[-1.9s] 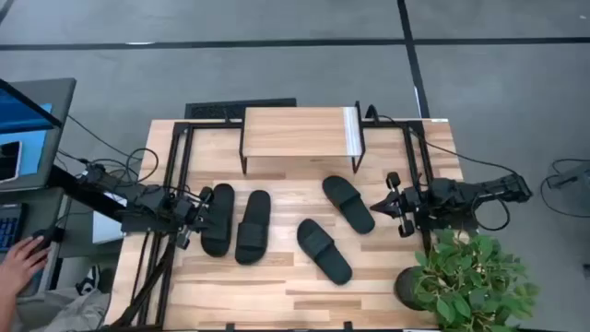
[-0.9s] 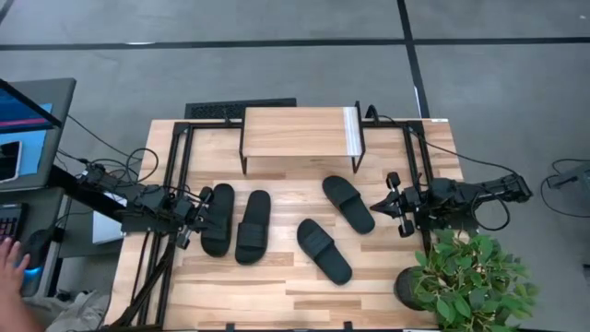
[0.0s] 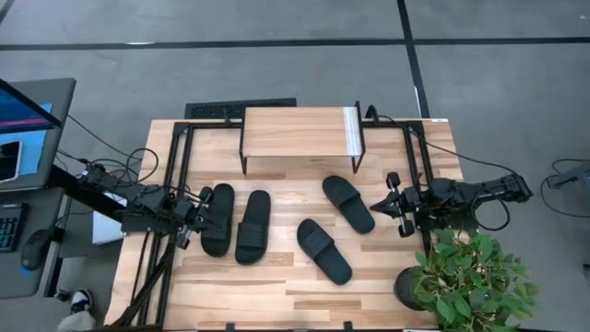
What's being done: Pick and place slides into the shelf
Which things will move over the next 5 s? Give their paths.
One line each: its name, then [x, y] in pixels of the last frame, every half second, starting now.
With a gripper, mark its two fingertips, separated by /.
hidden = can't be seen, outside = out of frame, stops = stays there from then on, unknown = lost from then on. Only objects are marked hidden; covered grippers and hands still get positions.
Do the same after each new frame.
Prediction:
robot's left gripper: [223, 228]/[223, 228] [223, 228]/[223, 228] [223, 228]/[223, 228] [223, 228]/[223, 228] [223, 228]/[223, 228] [223, 228]/[223, 228] [224, 213]/[224, 213] [222, 209]/[222, 209] [222, 210]/[222, 210] [225, 212]/[225, 212] [227, 215]/[227, 215]

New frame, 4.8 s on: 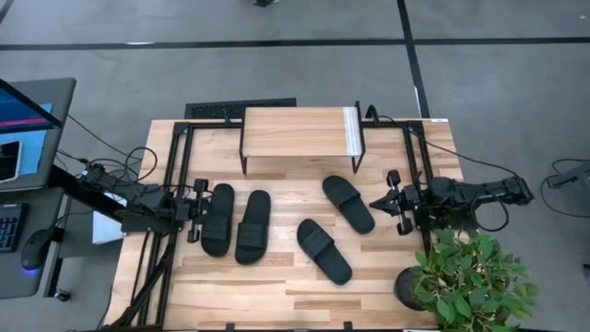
robot's right gripper: [369, 205]/[369, 205] [370, 198]/[370, 198] [370, 192]/[370, 192] [363, 184]/[363, 184] [362, 192]/[362, 192] [362, 220]/[362, 220] [369, 236]/[369, 236] [368, 222]/[368, 222] [369, 226]/[368, 221] [368, 231]/[367, 222] [367, 234]/[365, 224]

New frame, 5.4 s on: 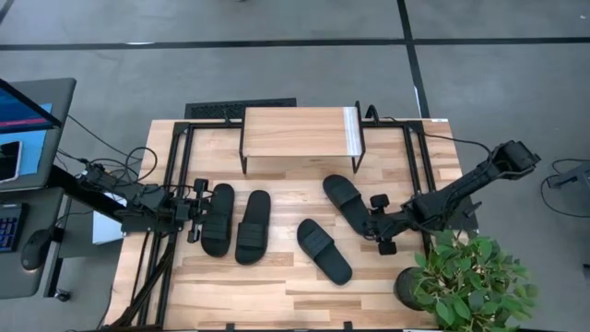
black slide sandal: [348, 204] [349, 203] [349, 203] [350, 202] [350, 197] [349, 201] [345, 198] [341, 196] [337, 194] [333, 192] [332, 179]
robot's right gripper: [366, 233]/[365, 223] [366, 229]/[366, 228] [366, 230]/[366, 229] [364, 229]/[364, 229] [363, 223]/[363, 223] [365, 230]/[365, 230] [366, 228]/[366, 228] [362, 222]/[362, 222] [363, 221]/[363, 221] [361, 219]/[361, 219] [355, 210]/[354, 210]

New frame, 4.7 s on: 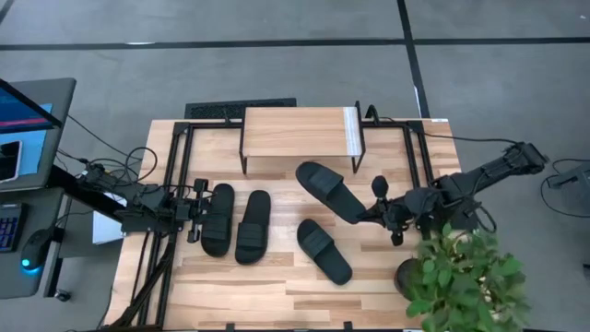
black slide sandal: [331, 192] [332, 171] [333, 151] [335, 130] [343, 125] stops
robot's right gripper: [358, 217]/[358, 217] [351, 203]/[351, 203] [337, 180]/[337, 180] [339, 163]/[339, 163] [343, 160]/[343, 160] [347, 158]/[347, 158] [347, 158]/[347, 157] [346, 159]/[347, 156] [346, 161]/[348, 154] [345, 162]/[350, 149] [342, 166]/[347, 153]

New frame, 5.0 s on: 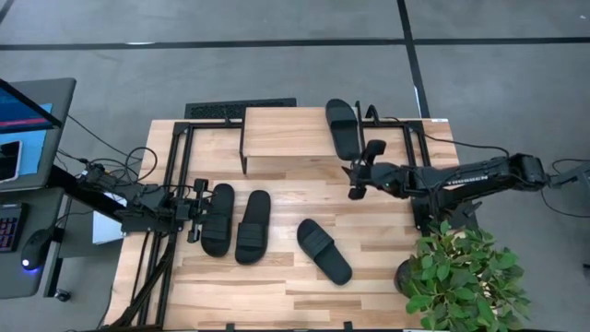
robot's right gripper: [342, 166]/[347, 153] [338, 171]/[342, 159] [335, 185]/[339, 172] [337, 208]/[337, 194] [341, 229]/[335, 217] [351, 236]/[346, 229] [348, 238]/[343, 227] [340, 242]/[336, 229] [334, 245]/[330, 233] stops

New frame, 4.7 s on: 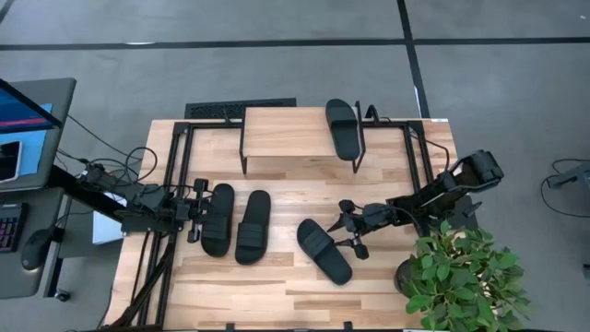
black slide sandal: [324, 251] [327, 252] [330, 252] [332, 253] [331, 248] [332, 236] [335, 231] [335, 209] [332, 190] [327, 163] [322, 135]
robot's right gripper: [331, 245]/[327, 232] [331, 243]/[328, 231] [326, 242]/[324, 233] [325, 239]/[325, 239] [324, 234]/[324, 234] [327, 222]/[327, 222] [331, 217]/[331, 217] [335, 195]/[335, 195] [333, 174]/[333, 174] [337, 139]/[337, 139] [334, 105]/[334, 105]

